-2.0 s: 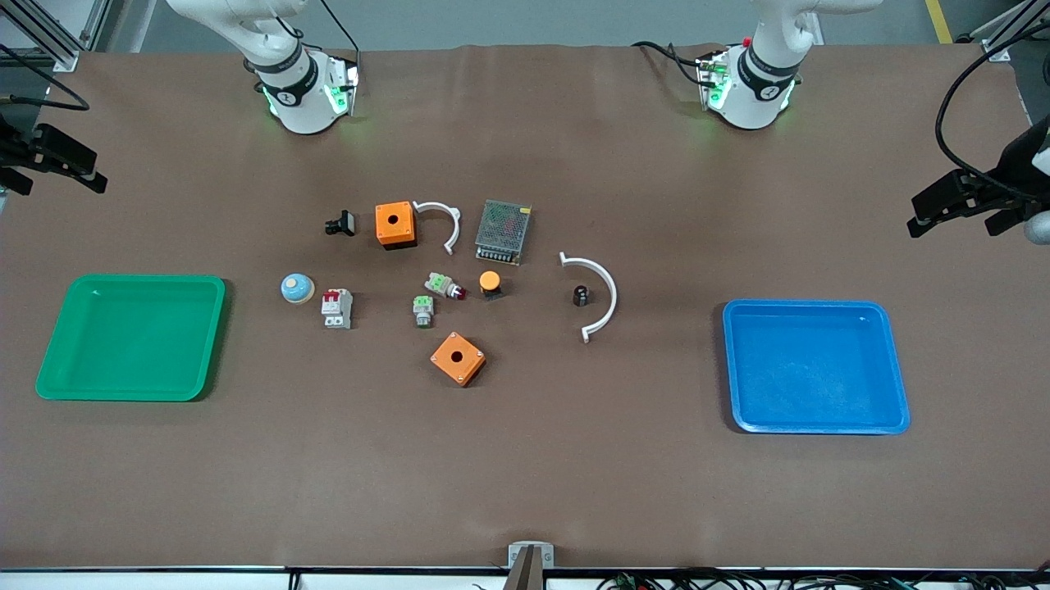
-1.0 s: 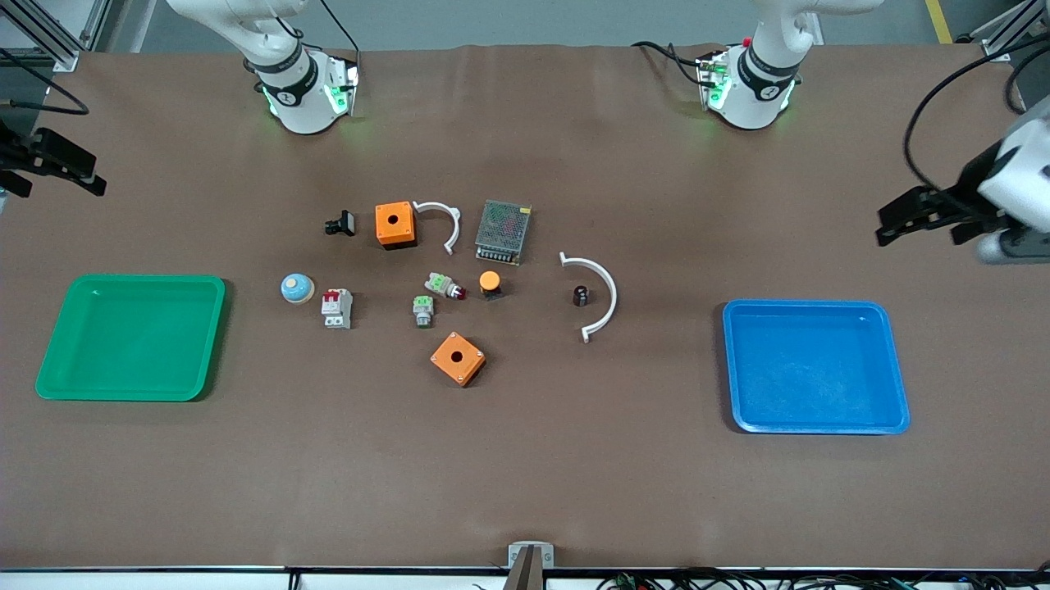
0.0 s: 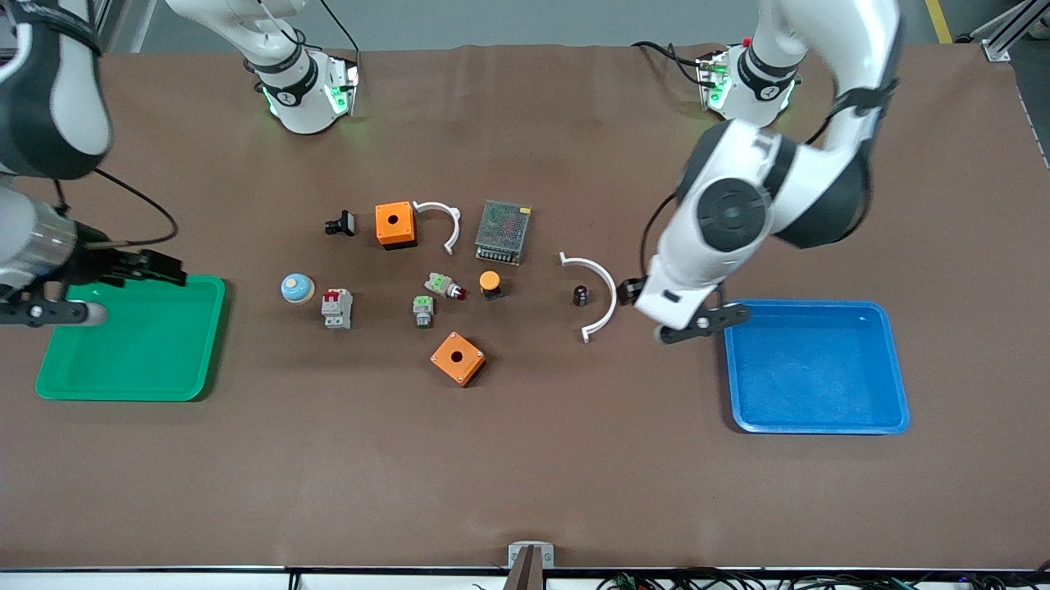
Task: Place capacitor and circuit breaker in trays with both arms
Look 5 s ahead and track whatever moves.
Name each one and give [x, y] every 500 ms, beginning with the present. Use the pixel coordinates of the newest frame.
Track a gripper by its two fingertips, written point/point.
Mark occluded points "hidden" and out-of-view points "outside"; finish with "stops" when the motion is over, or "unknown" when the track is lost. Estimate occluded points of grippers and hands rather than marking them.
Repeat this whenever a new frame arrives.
white circuit breaker with red switches: [336, 308] [336, 308] [336, 308] [336, 308] [336, 308] [330, 311] [284, 321] [172, 320] [133, 323] [131, 329] [131, 332]
small black cylindrical capacitor: [581, 295] hidden hidden hidden hidden hidden hidden [730, 311] [769, 336] [789, 354] [799, 361]
robot's left gripper: [633, 300]/[683, 285] [569, 314]/[613, 300] [563, 306]/[604, 293] [561, 301]/[601, 289] [566, 296]/[588, 289] [569, 296]/[584, 291] [596, 298]/[612, 293] [703, 303]/[720, 299] [779, 339]/[797, 336] [787, 356]/[804, 354] [800, 362]/[816, 359]
robot's right gripper: [126, 281]/[182, 280] [246, 314]/[293, 315] [291, 326]/[335, 326] [312, 321]/[354, 320] [320, 312]/[350, 312] [329, 308]/[346, 308] [282, 323]/[301, 324] [157, 324]/[175, 326] [125, 323]/[143, 324] [122, 332]/[139, 332] [115, 337]/[139, 337]

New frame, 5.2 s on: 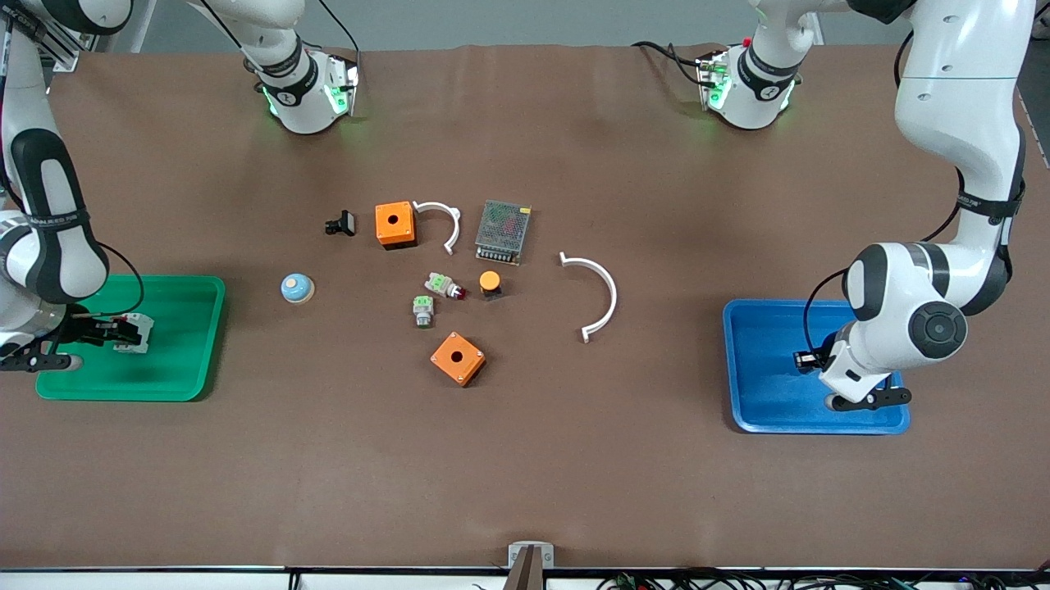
robot's left gripper: [803, 363]/[819, 361] [791, 363]/[807, 361] [785, 364]/[808, 361] [805, 333]/[853, 325] [853, 269]/[911, 260] [879, 240]/[944, 235] [884, 240]/[951, 236] [888, 241]/[955, 237] [891, 243]/[961, 240] [887, 231]/[956, 228] [886, 230]/[955, 227]
robot's right gripper: [102, 342]/[136, 340] [61, 351]/[108, 346] [87, 345]/[136, 346] [104, 332]/[156, 337] [94, 311]/[149, 313] [79, 309]/[136, 311] [60, 282]/[123, 283] [35, 237]/[103, 238] [19, 192]/[89, 194] stops

